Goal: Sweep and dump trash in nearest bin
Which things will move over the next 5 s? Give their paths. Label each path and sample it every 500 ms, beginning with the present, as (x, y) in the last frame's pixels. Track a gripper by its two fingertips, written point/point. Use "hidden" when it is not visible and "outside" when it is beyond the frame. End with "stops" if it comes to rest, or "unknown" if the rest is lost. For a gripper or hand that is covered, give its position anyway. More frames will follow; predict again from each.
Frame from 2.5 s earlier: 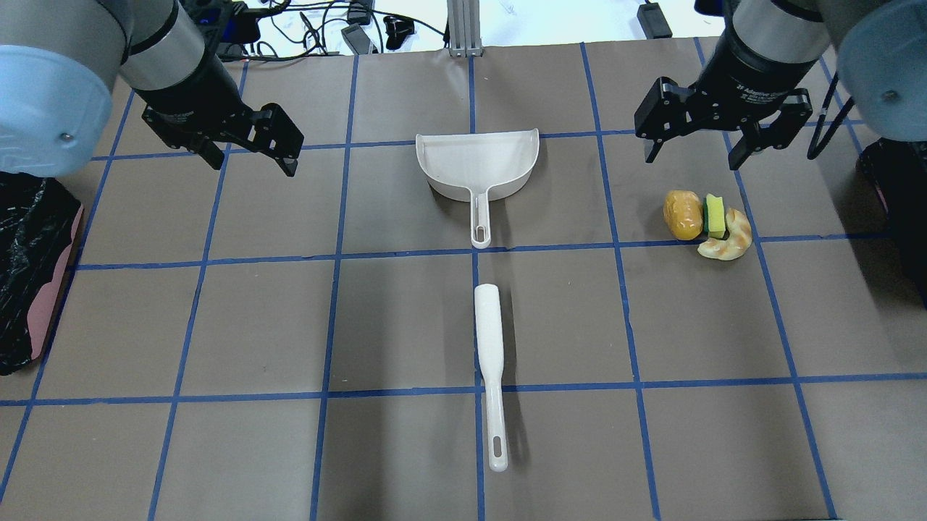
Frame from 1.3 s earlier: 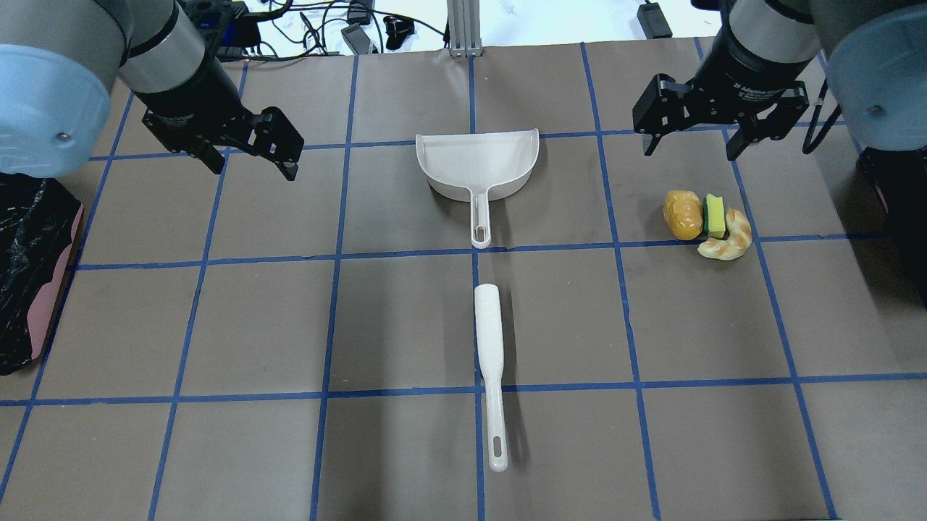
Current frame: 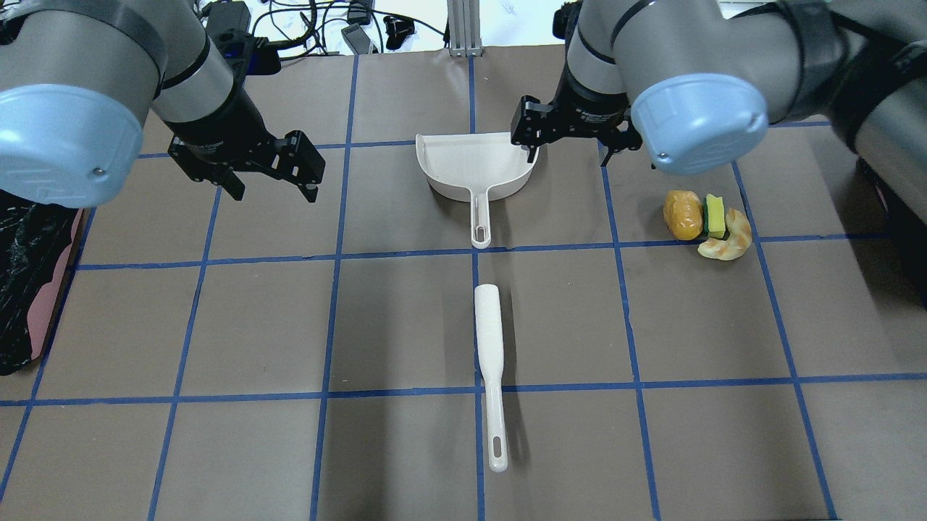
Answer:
robot's left gripper: (244, 194)/(311, 196) (246, 224)/(313, 228) (257, 270)/(323, 275) (301, 307)/(368, 315) (365, 343)/(429, 349) (400, 371)/(465, 373) (427, 386)/(490, 386) (449, 402)/(511, 402) (459, 413)/(516, 415) (464, 420)/(514, 422) (476, 423)/(509, 424)
robot's right gripper: (533, 158)/(599, 161) (484, 148)/(543, 149) (460, 175)/(514, 173) (461, 211)/(512, 207) (454, 223)/(502, 218) (462, 229)/(505, 225) (466, 229)/(501, 226) (471, 235)/(496, 233) (477, 232)/(489, 231) (483, 231)/(488, 231) (471, 234)/(502, 233)

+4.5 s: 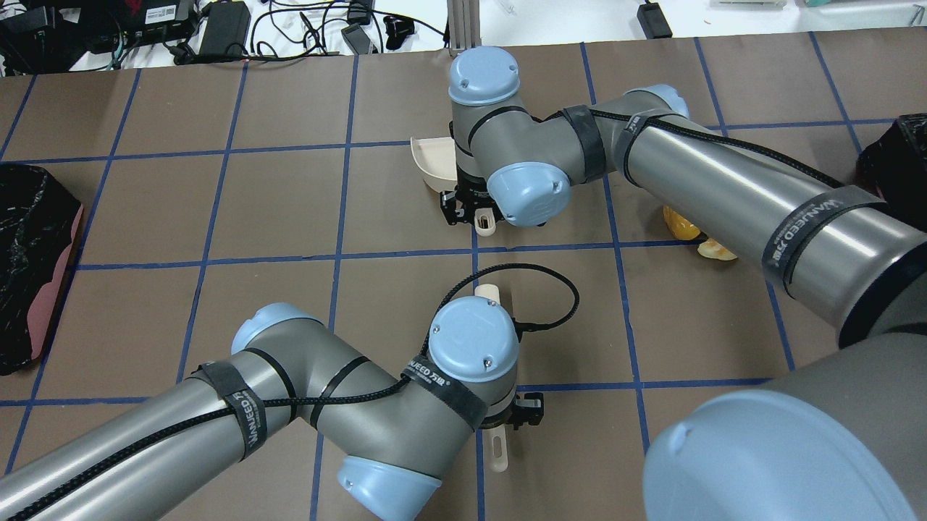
white dustpan: (475, 169) (475, 172) (475, 172) (475, 172) (476, 171) (477, 166) (505, 131) (565, 101) (633, 91) (692, 113) (745, 142)
white hand brush: (492, 372) (492, 372) (489, 372) (482, 374) (464, 373) (438, 362) (400, 327) (369, 271) (373, 214) (425, 188) (480, 187)
robot's left gripper: (463, 420)/(514, 421) (475, 423)/(509, 424) (483, 425)/(501, 424) (473, 430)/(491, 429) (457, 430)/(476, 429) (427, 415)/(446, 415) (397, 394)/(417, 392) (368, 326)/(387, 321) (389, 264)/(406, 257) (457, 240)/(473, 232) (516, 234)/(531, 226)
robot's right gripper: (483, 231)/(488, 230) (471, 234)/(501, 233) (468, 231)/(504, 229) (470, 226)/(499, 224) (471, 226)/(497, 225) (476, 224)/(494, 223) (500, 184)/(520, 183) (592, 147)/(612, 143) (684, 134)/(703, 126) (770, 145)/(784, 133) (850, 184)/(857, 169)

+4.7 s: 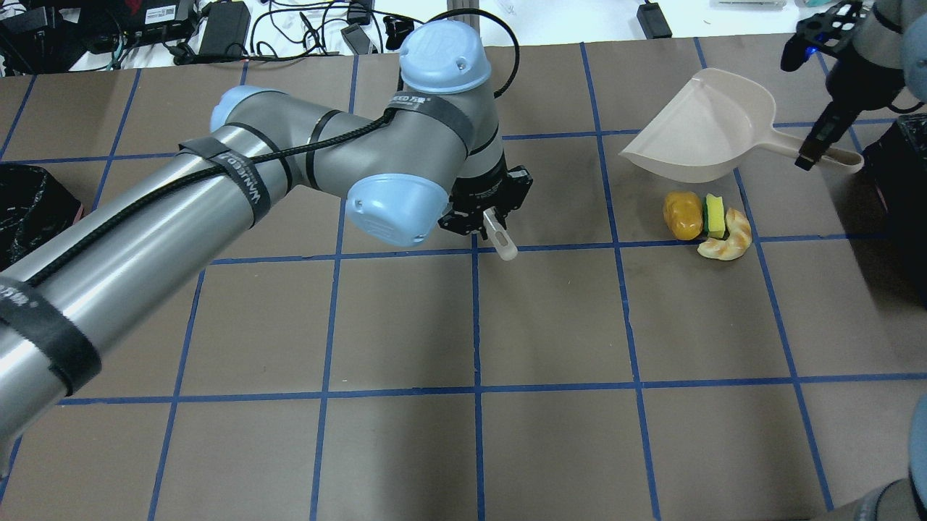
white dustpan: (720, 129) (767, 155) (815, 181) (832, 205) (821, 221) (813, 228) (805, 229) (798, 228) (794, 227) (790, 225) (785, 224)
white hand brush: (455, 182) (503, 192) (551, 202) (601, 215) (636, 231) (653, 237) (663, 237) (681, 234) (708, 235) (735, 241) (757, 247)
yellow-brown toy potato: (682, 214) (682, 214) (682, 214) (682, 214) hidden hidden hidden hidden hidden (737, 189) (754, 188)
robot's left gripper: (485, 234)/(500, 226) (539, 236)/(554, 229) (577, 247)/(592, 239) (616, 260)/(630, 251) (656, 273)/(670, 264) (668, 285)/(682, 276) (681, 280)/(695, 272) (692, 279)/(706, 273) (710, 279)/(725, 275) (742, 286)/(759, 282) (763, 296)/(781, 292)
robot's right gripper: (808, 165)/(819, 152) (885, 188)/(888, 171) outside outside outside outside (922, 219)/(916, 202) (912, 216)/(906, 199) (911, 217)/(905, 200) (905, 218)/(901, 201) (900, 219)/(895, 202)

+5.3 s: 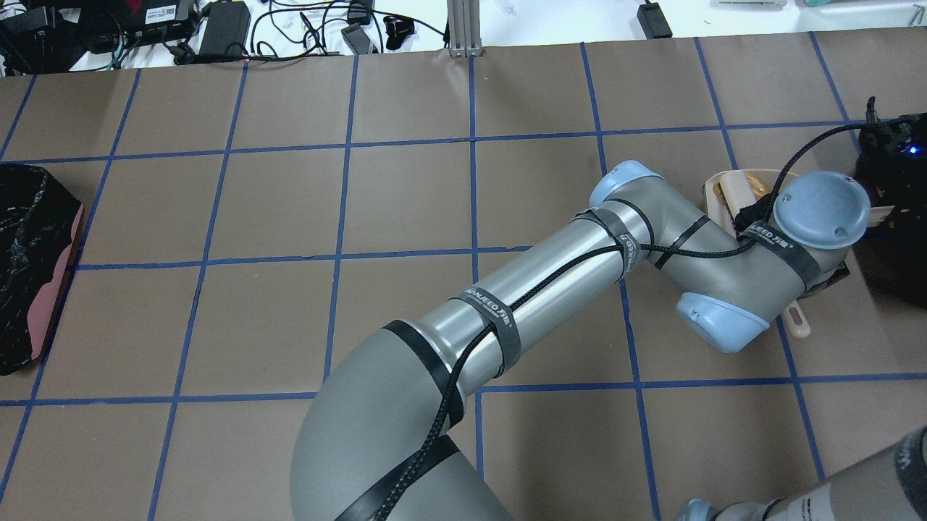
white dustpan: (776, 227) (768, 224) (765, 217) (769, 200) (790, 158) (828, 121) (882, 116) (908, 121) (917, 130) hidden hidden
white hand brush: (765, 250) (770, 250) (734, 236) (661, 213) (552, 194) (469, 220) (460, 270) (464, 300) (471, 312) (472, 327) (474, 341)
yellow-brown toy potato: (755, 191) (746, 190) hidden hidden (781, 101) (810, 80) (873, 71) (912, 76) hidden hidden hidden
yellow-green sponge: hidden hidden hidden (770, 194) (793, 156) (835, 121) (895, 117) hidden hidden hidden hidden
toy croissant: hidden hidden hidden (769, 237) (783, 197) (819, 160) (877, 156) hidden hidden hidden hidden
robot's left gripper: (771, 300)/(789, 295) (779, 300)/(797, 295) (760, 305)/(779, 300) (669, 252)/(687, 246) (550, 230)/(567, 226) (467, 280)/(485, 278) (449, 334)/(466, 333) (457, 362)/(474, 362) (458, 367)/(475, 368) (455, 376)/(472, 377) (453, 378)/(473, 379)
robot's right gripper: (889, 227)/(884, 210) (878, 226)/(874, 210) (876, 222)/(872, 205) (869, 210)/(866, 193) (891, 181)/(888, 164) outside outside outside outside outside outside

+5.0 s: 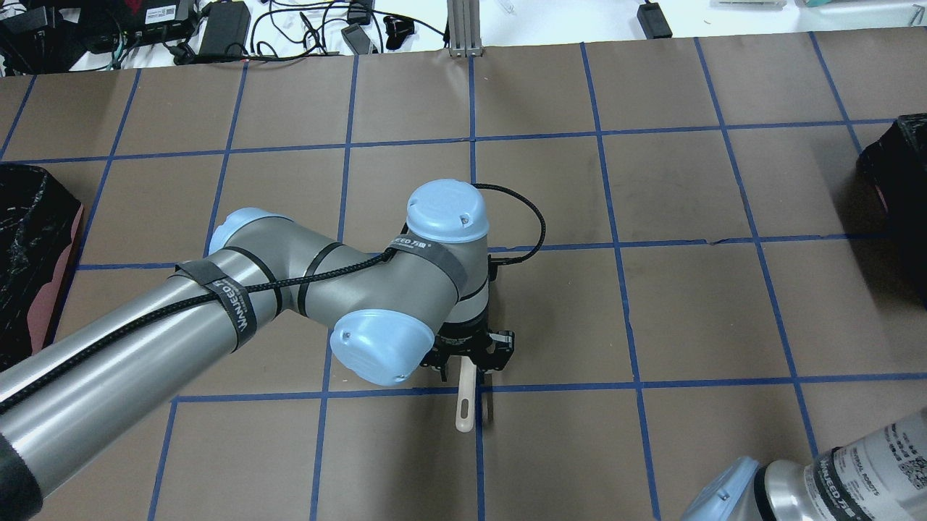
white dustpan: hidden hidden hidden hidden hidden hidden (851, 81) (744, 68) (649, 56) (573, 67) (508, 90)
robot's left gripper: (452, 378)/(474, 379) (445, 355)/(487, 357) (399, 249)/(462, 246) (233, 164)/(301, 161) (176, 172)/(246, 166) (181, 181)/(251, 176) (202, 183)/(273, 181) (205, 182)/(277, 182) (205, 184)/(276, 184) (205, 189)/(276, 188) (207, 197)/(278, 197)
robot's right gripper: outside outside outside outside outside outside outside (834, 96)/(848, 83) (693, 95)/(711, 87) (596, 104)/(616, 100) (511, 144)/(530, 142)

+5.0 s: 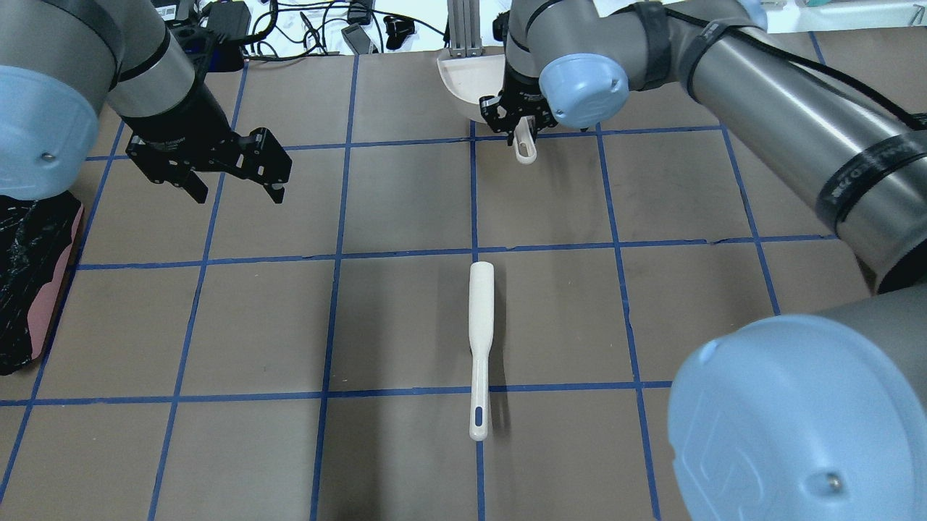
white dustpan: (505, 91) (481, 137) (476, 152) (478, 158) (478, 166) (479, 174) stops
robot's right gripper: (510, 145)/(528, 144) (489, 195)/(507, 193) (476, 201)/(494, 200) (475, 212)/(494, 211) (476, 216)/(495, 215) (481, 229)/(499, 228) (480, 232)/(499, 231) (478, 233)/(497, 232) (476, 233)/(497, 232) (469, 230)/(504, 227) (473, 189)/(526, 185)

